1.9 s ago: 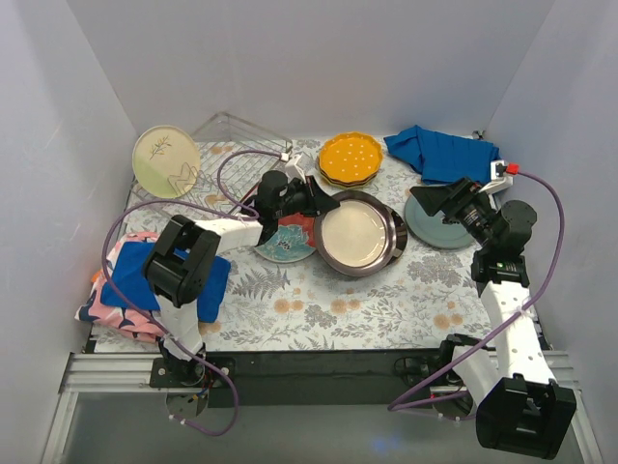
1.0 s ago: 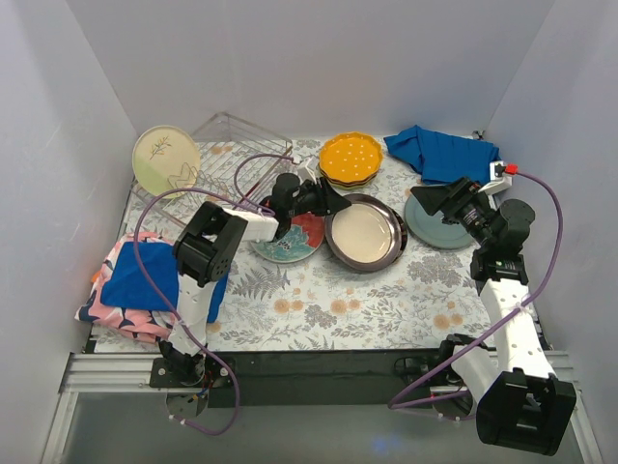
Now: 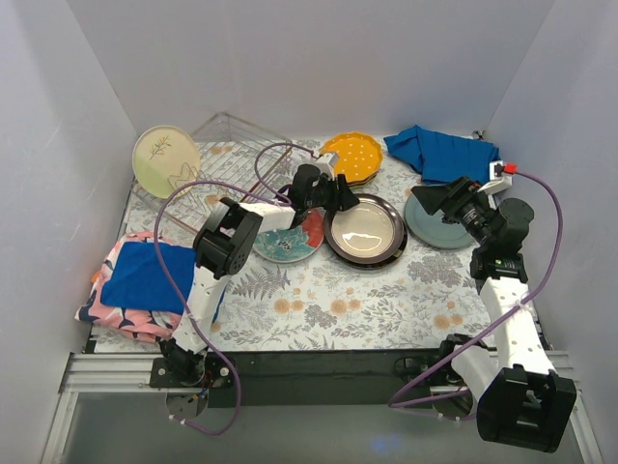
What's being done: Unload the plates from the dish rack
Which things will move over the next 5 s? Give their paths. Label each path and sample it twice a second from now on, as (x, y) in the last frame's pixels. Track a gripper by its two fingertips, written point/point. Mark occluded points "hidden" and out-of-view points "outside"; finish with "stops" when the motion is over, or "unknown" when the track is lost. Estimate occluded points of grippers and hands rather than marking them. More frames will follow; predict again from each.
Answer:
robot's left gripper: (349, 200)/(359, 201) (345, 196)/(356, 198) (326, 177)/(339, 182) (315, 181)/(330, 188) (314, 180)/(329, 188) (310, 178)/(325, 185) (298, 143)/(315, 150) (162, 105)/(179, 102) (151, 137)/(166, 132) (130, 119)/(147, 114) (136, 133)/(152, 128)
robot's right gripper: (415, 187)/(430, 191) (412, 198)/(428, 206) (393, 229)/(410, 238) (391, 239)/(406, 247) (397, 241)/(403, 245) (401, 239)/(405, 242) (397, 227)/(414, 233) (379, 237)/(398, 235) (372, 241)/(390, 237) (369, 241)/(387, 237) (367, 241)/(384, 236)

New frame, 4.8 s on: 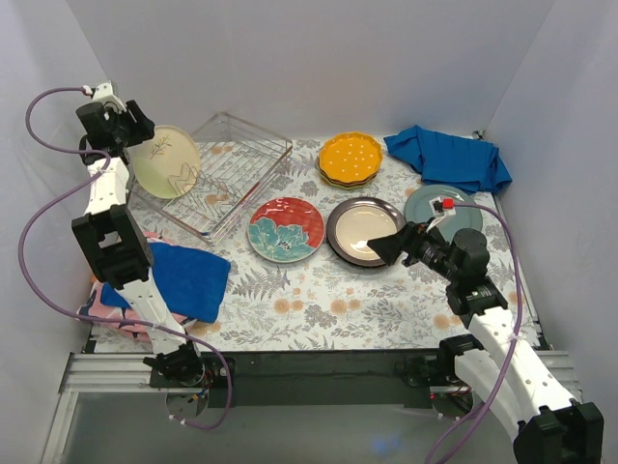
cream and green sprig plate: (166, 161) (166, 161) (166, 161) (166, 161) (168, 161) (174, 163) (177, 162) (182, 166) (184, 164) (181, 149) (187, 143)
wire dish rack: (213, 176) (213, 176) (213, 176) (213, 176) (213, 176) (216, 176) (221, 176) (229, 175) (233, 174) (234, 174) (226, 174)
robot's left gripper: (136, 128)/(152, 123) (132, 136)/(149, 131) (136, 139)/(152, 135) (137, 144)/(152, 140) (141, 144)/(153, 141) (152, 146)/(162, 145) (158, 145)/(163, 145) (166, 148)/(170, 148) (164, 144)/(168, 144) (161, 128)/(165, 129) (163, 119)/(167, 120)
robot's right gripper: (368, 241)/(386, 236) (365, 242)/(382, 237) (365, 242)/(382, 236) (366, 242)/(384, 235) (367, 242)/(384, 235) (366, 242)/(383, 236) (365, 242)/(383, 237) (355, 240)/(375, 237) (303, 201)/(323, 203) (264, 194)/(279, 201) (248, 199)/(256, 204)

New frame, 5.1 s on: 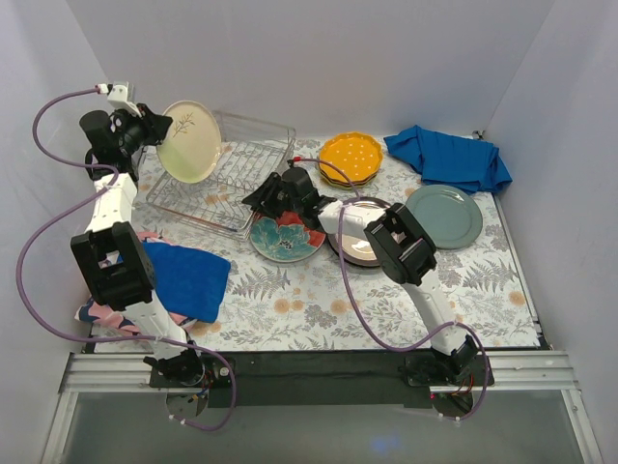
cream and green sprig plate: (188, 141) (190, 141) (211, 135) (240, 138) (288, 172) (338, 226) (382, 266) (412, 287) (429, 293) (437, 294) (437, 294)
robot's left gripper: (166, 117)/(170, 117) (170, 116)/(174, 116) (187, 108)/(191, 109) (213, 100)/(216, 100) (284, 146)/(286, 146) (322, 188)/(324, 188) (372, 231)/(375, 232) (416, 256)/(419, 258) (427, 260)/(429, 261) (433, 259)/(435, 260) (430, 258)/(434, 260)
robot's right gripper: (244, 201)/(250, 207) (237, 199)/(247, 208) (252, 198)/(265, 207) (303, 194)/(316, 201) (383, 189)/(395, 194) (415, 177)/(432, 182) (425, 187)/(445, 183) (426, 195)/(447, 189) (427, 197)/(450, 190) stops

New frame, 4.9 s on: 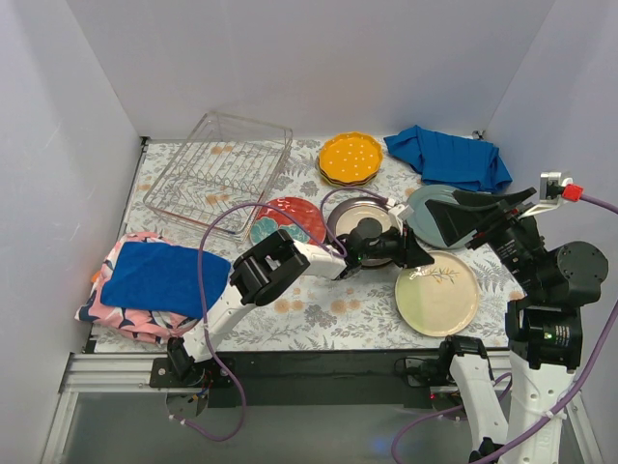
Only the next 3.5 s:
robot's left gripper: (432, 258)/(435, 260) (428, 259)/(433, 262) (429, 261)/(435, 266) (427, 262)/(434, 268) (424, 262)/(431, 270) (435, 246)/(444, 256) (369, 213)/(385, 225) (320, 216)/(337, 228)
robot's right gripper: (430, 197)/(453, 189) (431, 198)/(455, 191) (433, 200)/(457, 190) (434, 202)/(459, 192) (434, 202)/(460, 194) (435, 199)/(465, 192) (420, 221)/(448, 220) (413, 241)/(439, 244)

